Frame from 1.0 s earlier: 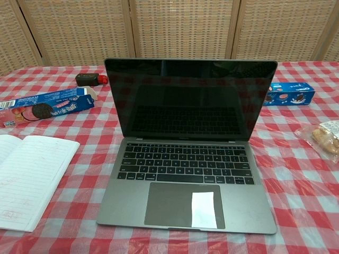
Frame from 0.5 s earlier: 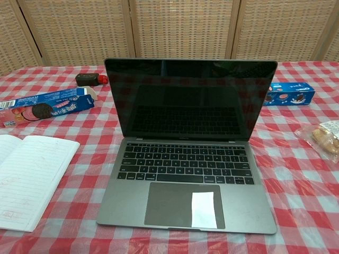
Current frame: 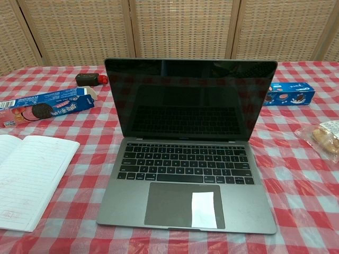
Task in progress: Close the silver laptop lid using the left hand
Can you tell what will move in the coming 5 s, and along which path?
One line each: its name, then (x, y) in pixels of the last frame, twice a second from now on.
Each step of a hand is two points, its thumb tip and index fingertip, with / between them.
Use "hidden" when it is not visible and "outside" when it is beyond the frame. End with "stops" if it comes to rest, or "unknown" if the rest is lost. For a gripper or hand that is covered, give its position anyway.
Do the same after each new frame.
silver laptop: (188, 146) (188, 146) (188, 146) (188, 146) (188, 146) (188, 146) (188, 152) (188, 168) (188, 184) (188, 187) (187, 186)
five-fingered robot hand: outside outside (9, 8)/(72, 8) (83, 7)/(132, 16) (143, 19)/(180, 37) (167, 30)/(188, 60) (173, 38)/(187, 78) (168, 65)/(179, 105) (159, 102)/(168, 143) (157, 128)/(164, 169) (154, 160)/(158, 199)

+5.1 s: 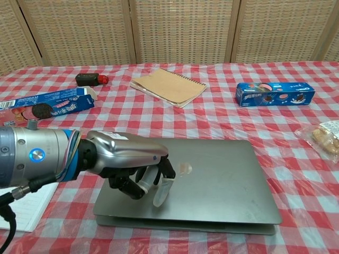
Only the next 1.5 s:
five-fingered robot hand: (154, 167)/(157, 205) (149, 168)/(157, 202) (112, 122)/(142, 127) (3, 121)/(33, 53)

